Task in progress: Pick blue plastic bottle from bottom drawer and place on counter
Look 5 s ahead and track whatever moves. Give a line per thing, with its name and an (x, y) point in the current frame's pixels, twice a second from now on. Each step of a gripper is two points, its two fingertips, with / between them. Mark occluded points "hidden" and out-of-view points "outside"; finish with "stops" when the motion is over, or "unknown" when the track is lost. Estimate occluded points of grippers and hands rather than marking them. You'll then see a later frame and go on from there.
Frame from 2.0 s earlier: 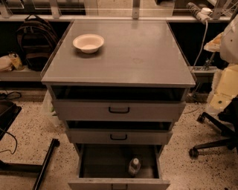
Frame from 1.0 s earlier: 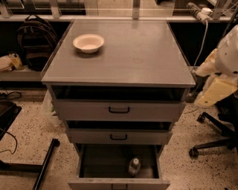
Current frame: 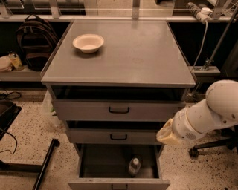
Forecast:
robot gripper: (158, 140)/(157, 135) (156, 144)/(155, 139) (154, 155)/(153, 151) (152, 163)/(151, 160) (151, 165)/(150, 162) (150, 167)/(149, 164) (147, 170)/(147, 166) (146, 169)/(145, 166) (145, 169)/(145, 165) (144, 172)/(144, 160) (143, 176)/(144, 154)

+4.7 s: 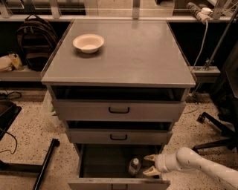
clear plastic bottle with white cap: (134, 167) (134, 167) (134, 167) (134, 167) (134, 167) (134, 167) (134, 166) (135, 166) (137, 166) (139, 160) (139, 158)
robot gripper: (143, 173)/(144, 158) (143, 177)/(144, 152) (140, 178)/(143, 150) (137, 178)/(140, 150) (135, 177)/(138, 150) (131, 175)/(134, 154) (131, 172)/(133, 156) (132, 171)/(133, 157) (133, 171)/(135, 157) (135, 164)/(137, 150) (133, 162)/(136, 148)

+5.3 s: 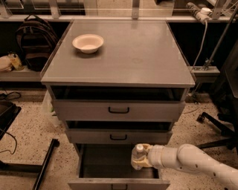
clear plastic bottle with white cap: (138, 158) (127, 164) (117, 170) (113, 173) (117, 167) (130, 149) (139, 133) (139, 117) (138, 87) (134, 63) (131, 51)
robot gripper: (133, 162)/(136, 147) (120, 167)/(122, 151) (108, 173)/(111, 156) (103, 176)/(106, 158) (106, 171)/(109, 153) (121, 152)/(124, 135) (130, 135)/(133, 118) (130, 120)/(133, 103) (128, 90)/(131, 73) (124, 67)/(127, 49) (120, 56)/(123, 37)

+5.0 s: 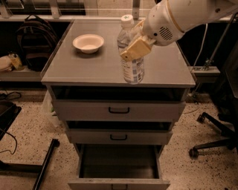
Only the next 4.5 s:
clear plastic bottle with white cap: (131, 51) (132, 47) (133, 46) (133, 47) (134, 47) (135, 48) stops
robot gripper: (120, 56)/(123, 37) (121, 51)/(124, 34) (123, 49)/(126, 33) (124, 48)/(127, 34) (126, 48)/(129, 34) (126, 49)/(129, 35) (126, 50)/(130, 36) (125, 53)/(130, 36) (124, 57)/(130, 35) (124, 59)/(130, 34)

